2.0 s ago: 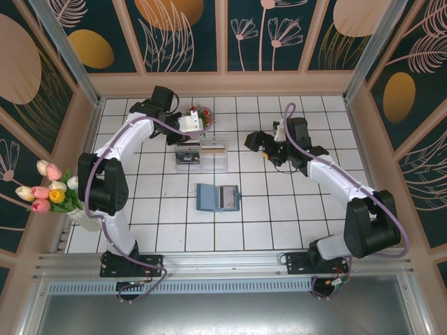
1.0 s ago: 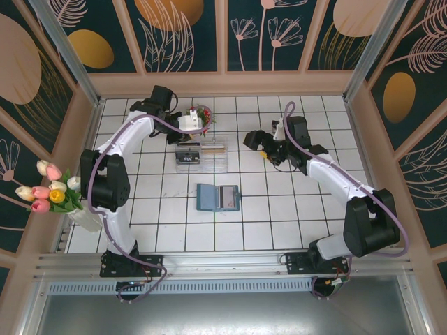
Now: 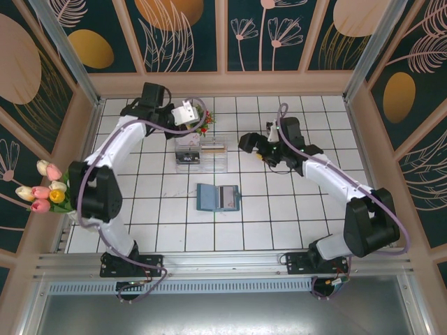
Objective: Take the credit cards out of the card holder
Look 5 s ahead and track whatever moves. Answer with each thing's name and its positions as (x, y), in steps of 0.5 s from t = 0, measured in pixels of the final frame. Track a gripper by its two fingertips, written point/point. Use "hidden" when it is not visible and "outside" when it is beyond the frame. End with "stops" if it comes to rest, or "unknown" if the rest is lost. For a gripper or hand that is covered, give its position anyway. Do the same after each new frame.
robot's left gripper: (186, 121)/(189, 129) (155, 115)/(178, 125) (134, 138)/(159, 133) (160, 151)/(180, 143) (200, 170)/(209, 165) (221, 192)/(224, 191) (218, 198)/(219, 197) (216, 199)/(219, 198) (218, 200)/(220, 199) (217, 199)/(217, 199) (214, 199)/(214, 199)
robot's right gripper: (240, 145)/(257, 155) (215, 170)/(231, 173) (208, 190)/(224, 192) (226, 190)/(237, 192) (232, 192)/(238, 193) (232, 192)/(237, 194) (232, 193)/(237, 194) (232, 193)/(237, 194) (232, 193)/(237, 195) (231, 193)/(236, 194) (224, 189)/(228, 191)

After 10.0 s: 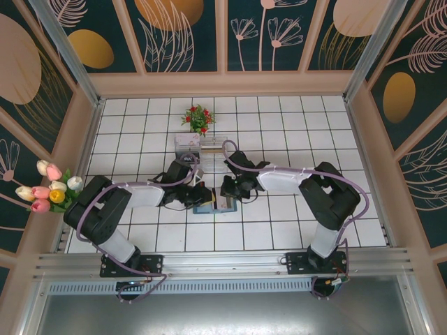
pale card with black stripe: (219, 198) (209, 188) (194, 155) (191, 141) hidden (190, 144) (188, 142) stops
robot's left gripper: (213, 200)/(213, 200) (202, 196)/(202, 196) (190, 152)/(190, 152) (184, 135)/(184, 135) (185, 145)/(185, 145) (184, 136)/(184, 137) (183, 133)/(183, 134) (185, 138)/(185, 139) (185, 139)/(185, 139) (185, 134)/(186, 139) (188, 124)/(190, 133)
robot's right gripper: (224, 195)/(227, 195) (222, 192)/(227, 194) (219, 161)/(236, 167) (240, 156)/(258, 162) (252, 156)/(270, 164) (255, 158)/(272, 169) (252, 154)/(270, 166) (250, 152)/(268, 164) stops

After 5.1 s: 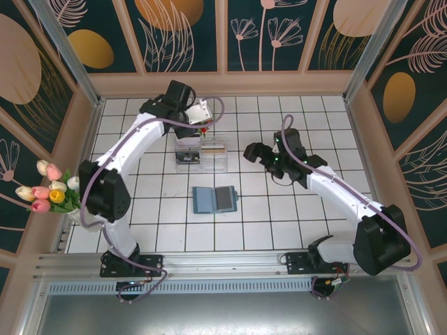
black VIP card: (223, 198) (223, 198) (223, 198) (223, 198) (223, 198) (223, 198) (223, 198) (221, 199) (220, 198) (214, 198) (207, 198)
robot's left gripper: (187, 120)/(191, 129) (164, 130)/(184, 135) (159, 149)/(183, 145) (179, 172)/(195, 165) (196, 190)/(208, 184) (197, 202)/(204, 198) (196, 203)/(200, 201) (196, 204)/(200, 202) (196, 204)/(199, 202) (195, 204)/(199, 202) (187, 203)/(191, 201)
robot's right gripper: (247, 154)/(266, 165) (218, 181)/(233, 183) (212, 192)/(226, 194) (219, 186)/(233, 188) (220, 189)/(232, 191) (221, 191)/(231, 193) (222, 191)/(232, 193) (219, 193)/(229, 194) (214, 190)/(224, 192) (209, 191)/(217, 193) (201, 193)/(210, 196)

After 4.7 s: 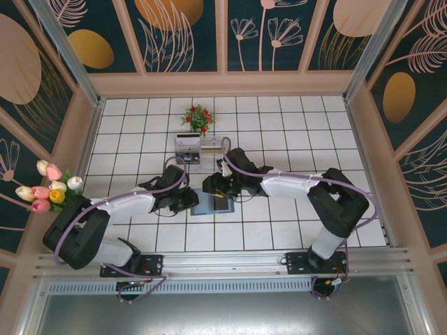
black VIP card: (212, 198) (204, 199) stops
robot's left gripper: (193, 203)/(197, 202) (184, 202)/(188, 200) (194, 193)/(195, 193) (197, 198)/(197, 198) (196, 202)/(196, 202) (196, 203)/(196, 203) (196, 203)/(196, 203) (196, 203)/(196, 203) (195, 203)/(195, 203) (194, 204)/(194, 204) (200, 200)/(200, 200)
robot's right gripper: (203, 190)/(212, 193) (201, 195)/(210, 198) (204, 192)/(213, 195) (209, 193)/(214, 194) (211, 195)/(214, 196) (211, 198)/(214, 199) (209, 200)/(212, 201) (210, 201)/(211, 201) stops

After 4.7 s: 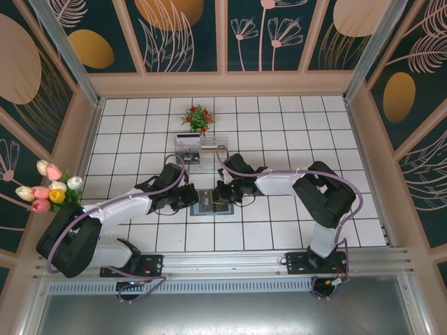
black VIP card: (206, 201) (207, 201) (207, 201) (207, 201) (209, 200) (218, 194) (223, 171) (223, 142) (223, 133) (220, 129) (217, 125)
robot's left gripper: (197, 199)/(198, 199) (199, 200)/(199, 200) (197, 200)/(197, 200) (197, 200)/(197, 200) (197, 200)/(197, 200) (194, 200)/(196, 200) (185, 170)/(200, 165) (206, 132)/(218, 126) (221, 121)/(223, 120) (219, 117)/(219, 117) (212, 113)/(212, 113)
robot's right gripper: (213, 201)/(214, 201) (213, 201)/(214, 201) (214, 200)/(215, 201) (212, 200)/(216, 201) (212, 201)/(214, 201) (221, 194)/(221, 194) (227, 173)/(227, 173) (230, 139)/(231, 140) (229, 134)/(229, 134) (225, 131)/(226, 134) (222, 130)/(222, 131)

